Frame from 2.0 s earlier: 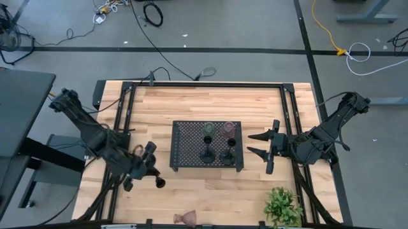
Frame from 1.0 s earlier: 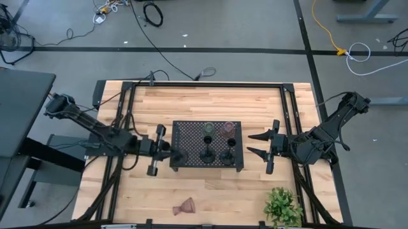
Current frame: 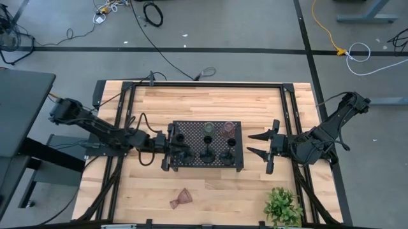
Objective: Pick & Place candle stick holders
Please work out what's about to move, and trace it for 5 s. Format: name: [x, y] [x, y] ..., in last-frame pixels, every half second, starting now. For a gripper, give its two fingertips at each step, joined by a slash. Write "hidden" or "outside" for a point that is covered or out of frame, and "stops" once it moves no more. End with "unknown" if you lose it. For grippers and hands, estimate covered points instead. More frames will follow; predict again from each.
pink glass candle holder: [182, 198] [182, 200] [184, 205] [185, 209] [186, 214] [186, 213] [186, 210] [185, 207] [184, 206] [185, 207] [186, 212]
robot's left gripper: [190, 148]/[190, 148] [191, 147]/[191, 148] [191, 147]/[191, 149] [191, 144]/[191, 151] [188, 141]/[187, 151] [172, 157]/[169, 167] [169, 185]/[166, 192] [171, 198]/[170, 205] [167, 201]/[166, 208] [168, 206]/[167, 213] [171, 204]/[171, 210]

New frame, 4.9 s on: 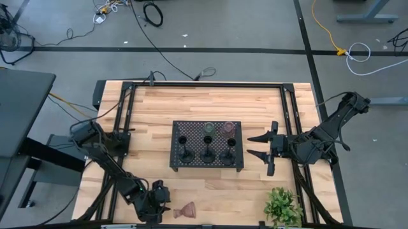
pink glass candle holder: [186, 211] [187, 216] [187, 218] [190, 216] [192, 214] [193, 209] [191, 206] [178, 199] [163, 191] [150, 185] [146, 175]
robot's left gripper: [171, 203]/[170, 210] [175, 205]/[175, 212] [177, 208]/[177, 214] [180, 208]/[180, 214] [182, 212]/[183, 219] [185, 207]/[186, 213] [180, 206]/[182, 212] [173, 202]/[175, 208] [144, 181]/[146, 186] [132, 173]/[133, 178] [135, 162]/[136, 167]

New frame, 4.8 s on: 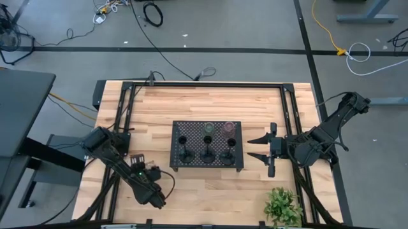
pink glass candle holder: [147, 183] [144, 162] [144, 140] [147, 128] [150, 120] [152, 115] [156, 114] [162, 111] [167, 108] [173, 106] [178, 104]
robot's left gripper: [136, 166]/[137, 171] [135, 152]/[137, 157] [140, 131]/[142, 137] [141, 124]/[142, 129] [142, 118]/[143, 123] [145, 113]/[147, 118] [147, 116]/[149, 121] [153, 113]/[154, 119] [160, 105]/[161, 111] [160, 103]/[161, 109] [168, 100]/[168, 106]
robot's right gripper: [246, 153]/[247, 143] [247, 153]/[247, 142] [247, 153]/[248, 142] [247, 151]/[248, 141] [247, 151]/[248, 141] [247, 151]/[248, 141] [246, 151]/[248, 141] [248, 140]/[251, 130] [247, 98]/[253, 90] [213, 92]/[217, 84] [196, 98]/[199, 90]

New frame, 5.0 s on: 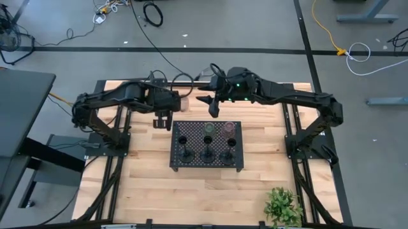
pink glass candle holder: [178, 104] [180, 104] [181, 104] [183, 104] [183, 103] [182, 102] [183, 96] [184, 93] [182, 98] [180, 103] [178, 106]
robot's left gripper: [168, 100]/[168, 106] [171, 99]/[171, 105] [174, 100]/[174, 106] [174, 99]/[174, 106] [173, 97]/[173, 104] [163, 93]/[164, 98] [153, 92]/[154, 96] [158, 99]/[159, 103] [166, 102]/[167, 106] [169, 102]/[168, 106] [174, 103]/[172, 107]
robot's right gripper: [196, 98]/[199, 90] [191, 98]/[193, 90] [188, 101]/[190, 93] [188, 99]/[188, 99] [189, 99]/[189, 99] [190, 98]/[190, 98] [192, 91]/[192, 91] [193, 90]/[193, 90] [189, 97]/[190, 96] [190, 103]/[191, 102] [188, 106]/[188, 105]

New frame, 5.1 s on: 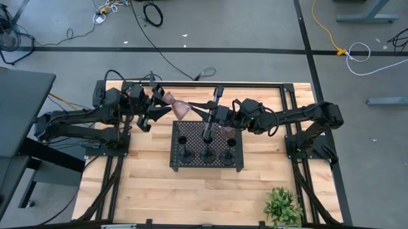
robot's left gripper: [174, 102]/[172, 108] [174, 99]/[170, 108] [172, 96]/[169, 105] [172, 96]/[169, 105] [172, 97]/[170, 105] [172, 97]/[170, 105] [172, 96]/[169, 104] [171, 95]/[168, 103] [166, 94]/[164, 101] [164, 92]/[161, 100] [176, 93]/[175, 99]
robot's right gripper: [188, 106]/[188, 106] [187, 107]/[187, 107] [185, 108]/[185, 108] [186, 105]/[186, 105] [186, 105]/[186, 105] [186, 104]/[186, 104] [185, 105]/[186, 105] [185, 106]/[185, 105] [185, 108]/[186, 105] [194, 102]/[195, 99] [212, 90]/[213, 87]

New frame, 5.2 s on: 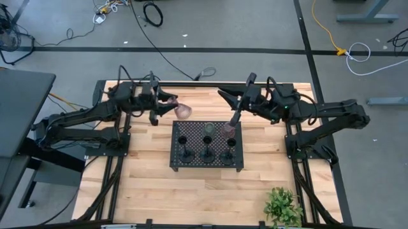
pink glass candle holder: [180, 109] [181, 119] [183, 125] [186, 128] stops
robot's left gripper: [178, 97]/[178, 103] [179, 105]/[180, 111] [188, 117]/[188, 124] [190, 123]/[190, 129] [191, 122]/[190, 133] [188, 118]/[187, 130] [166, 117]/[165, 129] [158, 119]/[158, 131] [164, 125]/[164, 135] [166, 131]/[165, 141] [166, 131]/[165, 141]
robot's right gripper: [217, 91]/[218, 88] [223, 84]/[224, 81] [224, 85]/[226, 83] [228, 94]/[229, 92] [236, 102]/[237, 100] [242, 114]/[243, 113] [246, 124]/[247, 123] [248, 126]/[248, 125] [248, 130]/[248, 128] stops

